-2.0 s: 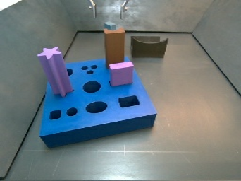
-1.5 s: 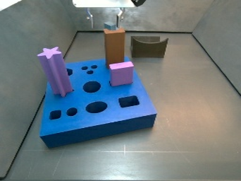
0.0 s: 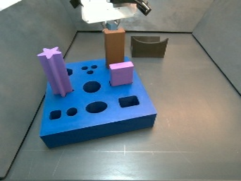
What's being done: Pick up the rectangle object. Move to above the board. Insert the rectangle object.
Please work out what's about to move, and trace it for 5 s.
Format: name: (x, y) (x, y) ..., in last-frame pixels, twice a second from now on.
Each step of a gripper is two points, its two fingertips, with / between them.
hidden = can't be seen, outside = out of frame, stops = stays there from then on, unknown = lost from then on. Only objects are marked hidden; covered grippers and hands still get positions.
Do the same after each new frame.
light blue rectangular block: (112, 37) (112, 36) (112, 34) (114, 27) (113, 15) (112, 3) (111, 0) hidden hidden (110, 0) (111, 18)
gripper: (116, 37)/(105, 39) (114, 38)/(106, 39) (115, 36)/(107, 38) (118, 28)/(110, 30) (118, 17)/(109, 19) (117, 3)/(108, 4) outside outside outside outside (123, 17)/(104, 16)

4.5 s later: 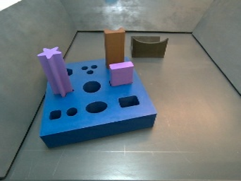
light blue rectangular block: (110, 0) (111, 18) (108, 23) (107, 30) (108, 37) (116, 51) (138, 61) (142, 67) (140, 73) (139, 75) (128, 76)
gripper: outside (123, 17)/(104, 16) (119, 28)/(99, 26) (121, 35)/(101, 33) (119, 42)/(101, 38) (129, 56)/(110, 51) (151, 69)/(133, 64) (152, 79)/(136, 71) (151, 83)/(138, 75) (147, 88)/(137, 78) (135, 88)/(129, 78)

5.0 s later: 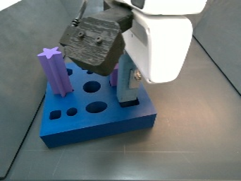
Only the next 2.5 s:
light blue rectangular block: (128, 76) (125, 82) (130, 84) (136, 90) (139, 98) (143, 99)
blue board with holes: (96, 101) (97, 101) (98, 102) (101, 103) (106, 103) (110, 101)
purple star peg: (56, 73) (56, 73) (58, 73) (62, 73) (66, 73) (72, 71)
short pink-purple block: (121, 74) (122, 75) (123, 75) (127, 76) (131, 77) (136, 76)
gripper: (135, 88)/(129, 78) (129, 91)/(125, 80) (138, 96)/(133, 84) (139, 100)/(134, 88) (146, 112)/(142, 99) (147, 112)/(143, 99)

